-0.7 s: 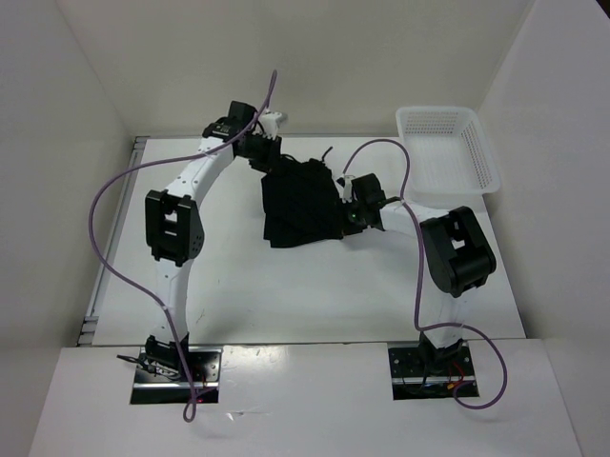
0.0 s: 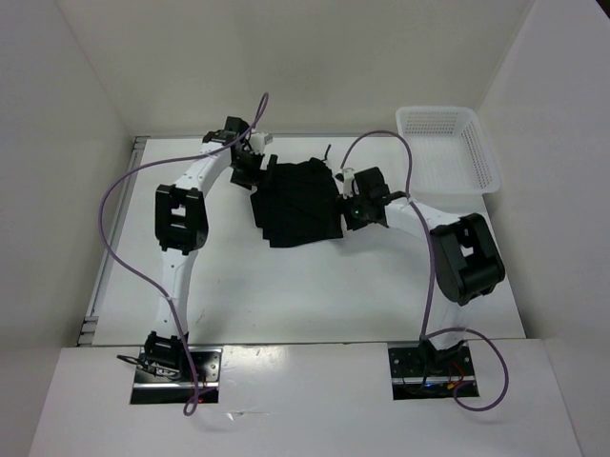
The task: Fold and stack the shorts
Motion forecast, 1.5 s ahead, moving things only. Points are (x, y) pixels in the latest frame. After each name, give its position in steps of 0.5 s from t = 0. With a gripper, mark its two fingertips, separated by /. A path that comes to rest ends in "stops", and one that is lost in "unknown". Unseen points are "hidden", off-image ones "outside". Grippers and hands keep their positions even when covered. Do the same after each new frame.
robot's left gripper: (253, 188)/(274, 192) (212, 146)/(238, 152) (185, 188)/(212, 191) (183, 184)/(210, 187)
robot's right gripper: (328, 231)/(351, 222) (360, 172)/(391, 155) (416, 185)/(453, 176) (433, 194)/(472, 191)

